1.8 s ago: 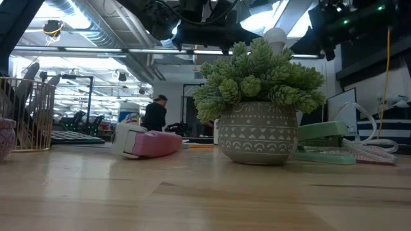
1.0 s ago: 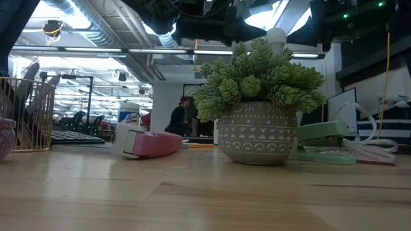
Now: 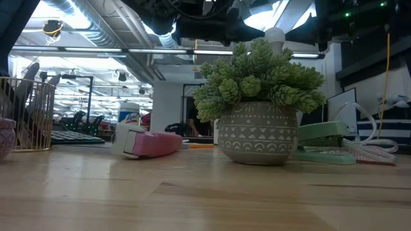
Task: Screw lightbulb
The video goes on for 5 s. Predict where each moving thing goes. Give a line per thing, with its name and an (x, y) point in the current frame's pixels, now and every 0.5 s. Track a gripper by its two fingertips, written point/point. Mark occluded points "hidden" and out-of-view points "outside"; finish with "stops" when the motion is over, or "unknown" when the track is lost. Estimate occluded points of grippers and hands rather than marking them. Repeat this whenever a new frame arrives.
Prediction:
robot's left gripper: (264, 35)/(264, 35) (263, 37)/(263, 37) (263, 37)/(263, 37) (264, 37)/(264, 37) (271, 27)/(271, 27) (271, 31)/(271, 31) (270, 39)/(270, 39) (265, 43)/(266, 43) (264, 43)/(264, 43) (265, 35)/(265, 35) (274, 27)/(274, 27)
robot's right gripper: (284, 38)/(285, 39) (284, 37)/(284, 38) (284, 34)/(284, 35) (289, 22)/(289, 23) (294, 30)/(294, 31) (282, 42)/(283, 42) (283, 41)/(283, 41) (290, 35)/(290, 36) (293, 32)/(293, 33) (297, 33)/(297, 34) (287, 46)/(287, 46)

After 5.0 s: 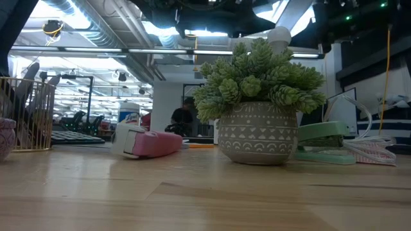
robot's left gripper: (274, 27)/(274, 27) (271, 34)/(271, 34) (267, 38)/(267, 38) (263, 43)/(263, 43) (261, 43)/(262, 43) (258, 37)/(258, 37) (268, 26)/(268, 26) (267, 35)/(268, 35) (264, 41)/(264, 41) (260, 44)/(260, 44) (256, 38)/(256, 38)
robot's right gripper: (287, 46)/(287, 46) (286, 45)/(286, 45) (286, 45)/(286, 46) (287, 43)/(287, 43) (289, 45)/(289, 45) (294, 43)/(294, 43) (286, 46)/(286, 46) (284, 42)/(284, 42) (283, 40)/(284, 41) (282, 35)/(282, 35) (288, 22)/(288, 22)

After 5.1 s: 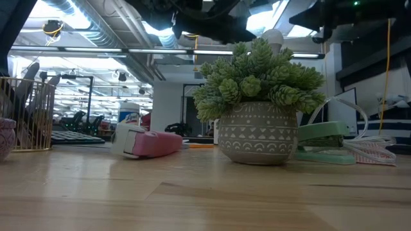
robot's left gripper: (256, 37)/(257, 37) (266, 28)/(266, 28) (264, 39)/(264, 39) (259, 45)/(259, 45) (256, 49)/(256, 49) (252, 46)/(252, 46) (260, 36)/(260, 36) (266, 31)/(266, 31) (266, 37)/(266, 37) (258, 49)/(258, 49) (254, 52)/(254, 52)
robot's right gripper: (291, 23)/(291, 23) (283, 42)/(283, 43) (279, 44)/(279, 44) (278, 43)/(279, 44) (280, 42)/(280, 42) (284, 34)/(284, 35) (289, 37)/(289, 37) (281, 48)/(281, 48) (279, 44)/(279, 44) stops

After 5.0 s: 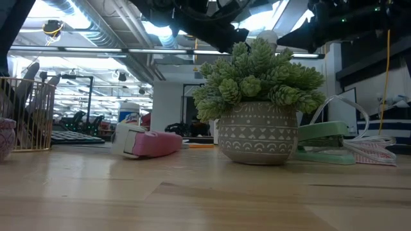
robot's left gripper: (254, 52)/(254, 52) (251, 47)/(251, 48) (266, 18)/(266, 17) (268, 35)/(268, 35) (261, 44)/(261, 44) (257, 46)/(257, 46) (251, 29)/(252, 29) (267, 23)/(268, 23) (263, 38)/(263, 38) (258, 43)/(258, 43) (255, 41)/(255, 41)
robot's right gripper: (278, 43)/(278, 44) (293, 29)/(293, 30) (288, 35)/(289, 35) (282, 41)/(282, 41) (281, 40)/(281, 40) (280, 35)/(280, 35) (290, 19)/(291, 20) (283, 34)/(283, 34) (279, 39)/(280, 39) (278, 37)/(279, 37) (278, 32)/(278, 32)

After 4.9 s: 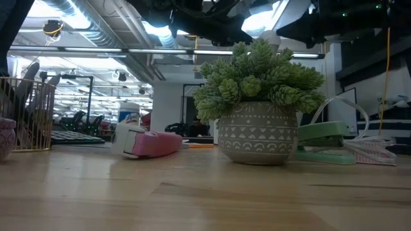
white power cord with tag: (356, 135) (356, 135) (356, 135) (356, 135) (351, 135) stops
robot's left gripper: (255, 43)/(256, 43) (255, 16)/(255, 16) (270, 28)/(270, 28) (260, 43)/(260, 43) (255, 48)/(255, 48) (254, 41)/(254, 41) (259, 18)/(260, 18) (261, 36)/(261, 36) (252, 45)/(252, 45) (250, 32)/(250, 32) (243, 26)/(243, 26)
robot's right gripper: (278, 34)/(278, 34) (287, 14)/(287, 15) (276, 39)/(277, 39) (276, 42)/(276, 42) (275, 40)/(275, 40) (276, 31)/(276, 32) (280, 29)/(280, 29) (272, 40)/(272, 40) (270, 36)/(270, 36) (278, 18)/(278, 19) (287, 11)/(287, 11)

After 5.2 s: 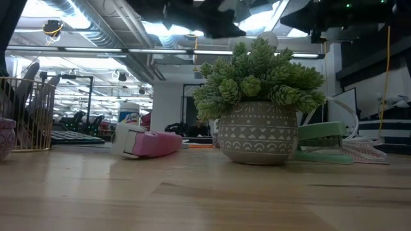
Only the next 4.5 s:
white lightbulb: (267, 46) (267, 46) (270, 45) (274, 44) (274, 44) (270, 45) (271, 44) (274, 43) (278, 42) (282, 41)
white power cord with tag: (349, 135) (349, 135) (350, 135) (354, 134) (354, 134) (354, 135) (354, 135) (357, 136) (359, 136) (362, 136)
robot's left gripper: (245, 34)/(246, 34) (254, 42)/(255, 42) (262, 41)/(262, 41) (267, 31)/(267, 31) (254, 31)/(255, 31) (260, 39)/(261, 39) (269, 38)/(269, 38) (263, 14)/(264, 14) (261, 39)/(261, 39) (269, 42)/(269, 41)
robot's right gripper: (282, 22)/(282, 22) (275, 39)/(275, 40) (275, 46)/(276, 46) (275, 40)/(275, 40) (287, 31)/(287, 31) (281, 44)/(281, 44) (279, 46)/(279, 46) (288, 22)/(288, 23) (285, 40)/(285, 41) (279, 52)/(279, 52)

